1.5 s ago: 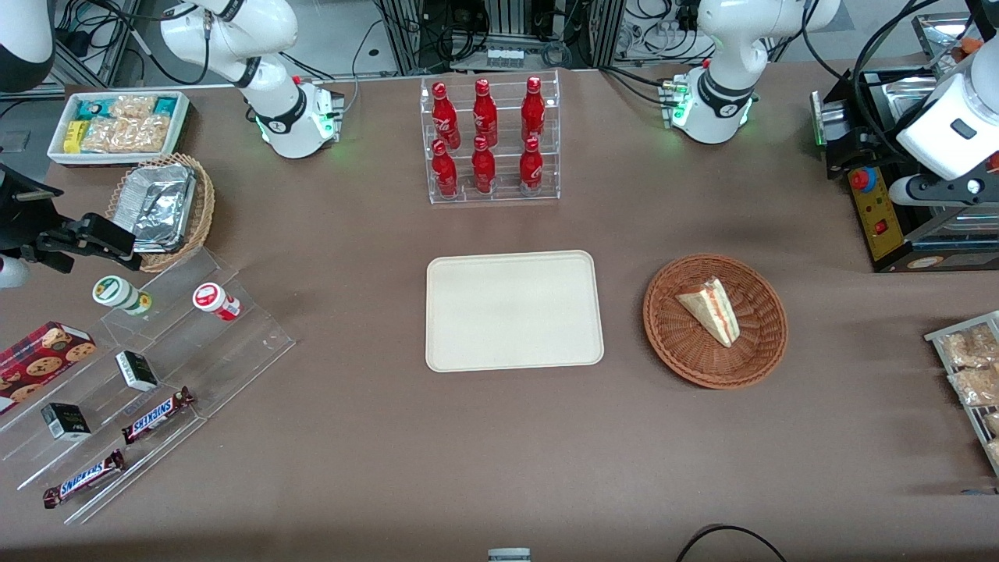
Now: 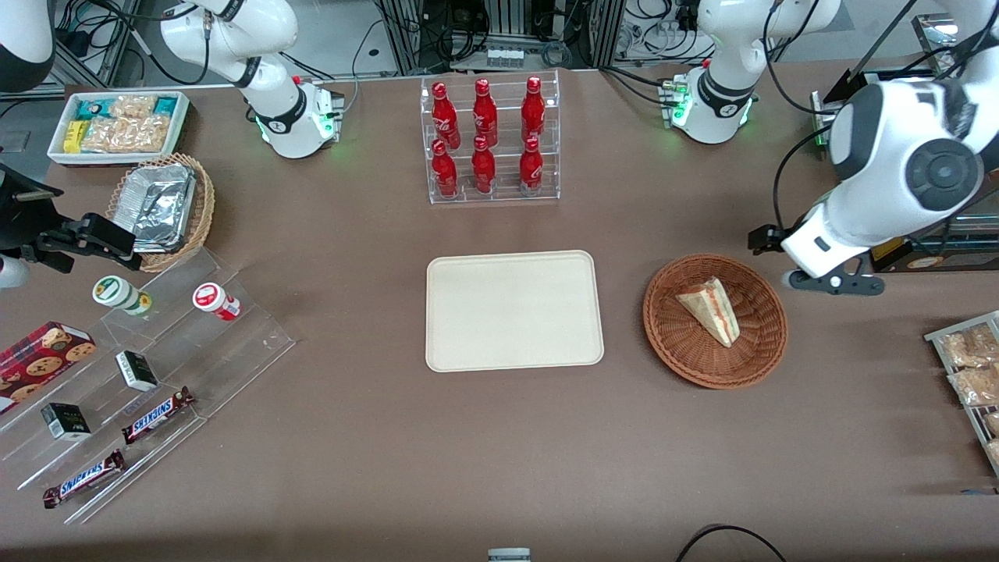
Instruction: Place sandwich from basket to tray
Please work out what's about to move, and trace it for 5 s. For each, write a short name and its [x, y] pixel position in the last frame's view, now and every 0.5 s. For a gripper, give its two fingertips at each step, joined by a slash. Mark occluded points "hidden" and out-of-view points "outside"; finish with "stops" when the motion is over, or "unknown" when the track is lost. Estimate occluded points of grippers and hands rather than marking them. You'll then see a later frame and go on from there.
wrapped triangular sandwich: [710, 311] [710, 311] [710, 311] [710, 311] [710, 313] [710, 315] [714, 306] [680, 307] [606, 318] [548, 316] [516, 309]
gripper: [756, 251]/[809, 255] [730, 271]/[778, 269] [713, 284]/[751, 262] [707, 301]/[735, 270] [698, 309]/[723, 278] [699, 308]/[713, 290] [710, 294]/[715, 288] [677, 289]/[683, 285] [597, 300]/[604, 298] [540, 298]/[547, 296] [510, 288]/[516, 287]

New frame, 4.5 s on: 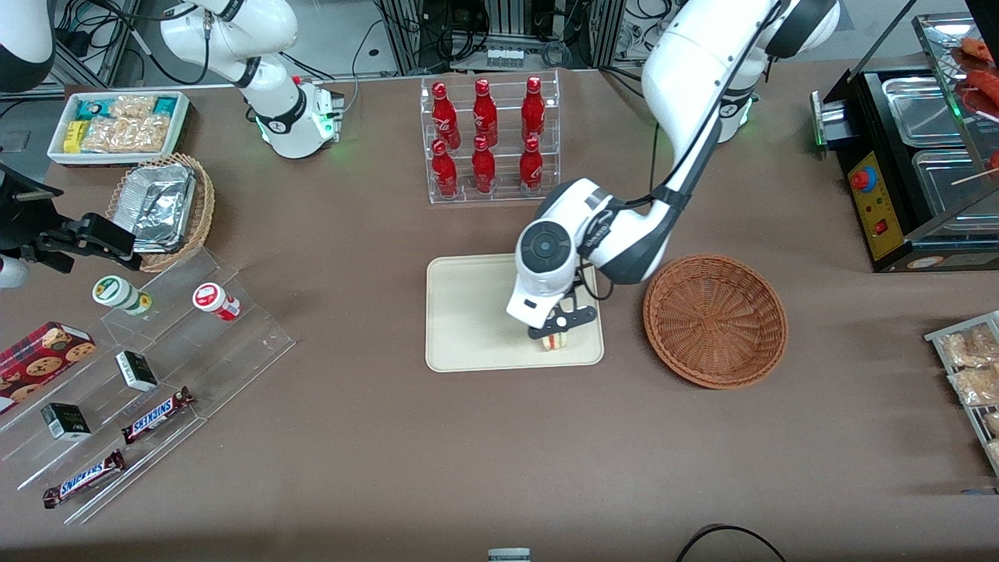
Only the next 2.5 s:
wrapped triangular sandwich: [551, 317] [516, 309] stops
gripper: [544, 299]/[550, 297] [511, 289]/[517, 287] [504, 293]/[514, 290] [486, 295]/[524, 284] [512, 279]/[558, 265] [598, 294]/[647, 281]

